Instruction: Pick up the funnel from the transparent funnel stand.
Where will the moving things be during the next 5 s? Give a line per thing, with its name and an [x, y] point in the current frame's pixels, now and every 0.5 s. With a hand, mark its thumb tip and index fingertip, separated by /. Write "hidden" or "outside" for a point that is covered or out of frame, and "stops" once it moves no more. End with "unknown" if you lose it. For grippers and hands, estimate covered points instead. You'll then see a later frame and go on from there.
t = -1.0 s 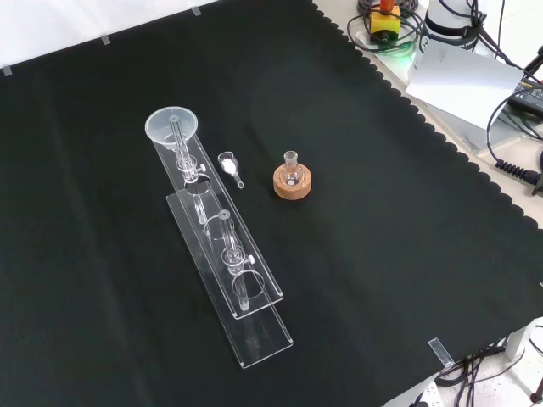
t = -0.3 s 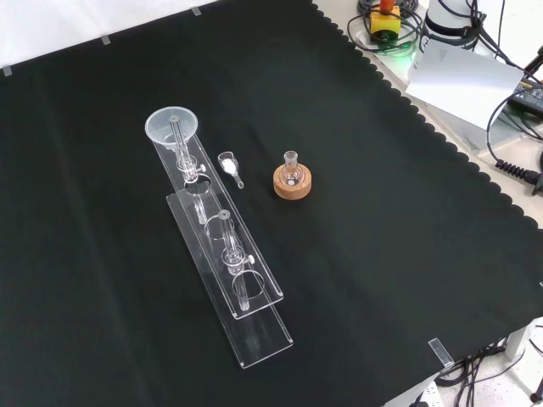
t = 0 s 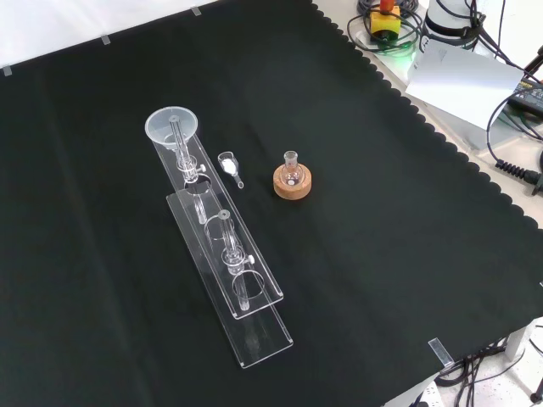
white robot hand: outside outside outside outside [200, 28]/[140, 27] [204, 57]/[135, 55] [213, 80]/[132, 78] [214, 95]/[131, 99] [218, 104]/[133, 108] [218, 111]/[133, 115] [218, 120]/[133, 128]

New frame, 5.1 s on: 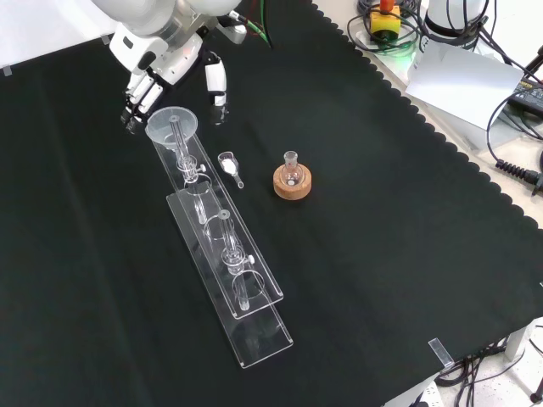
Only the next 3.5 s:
translucent plastic funnel: [172, 132] [172, 132] [172, 132] [172, 132] [172, 132] [176, 131] [182, 118] [181, 94]
white robot hand: [218, 122]/[133, 131] [220, 127]/[137, 138] [222, 131]/[138, 145] [220, 130]/[136, 147] [220, 133]/[136, 150] [218, 131]/[143, 149] [220, 121]/[148, 137] [217, 101]/[143, 112]

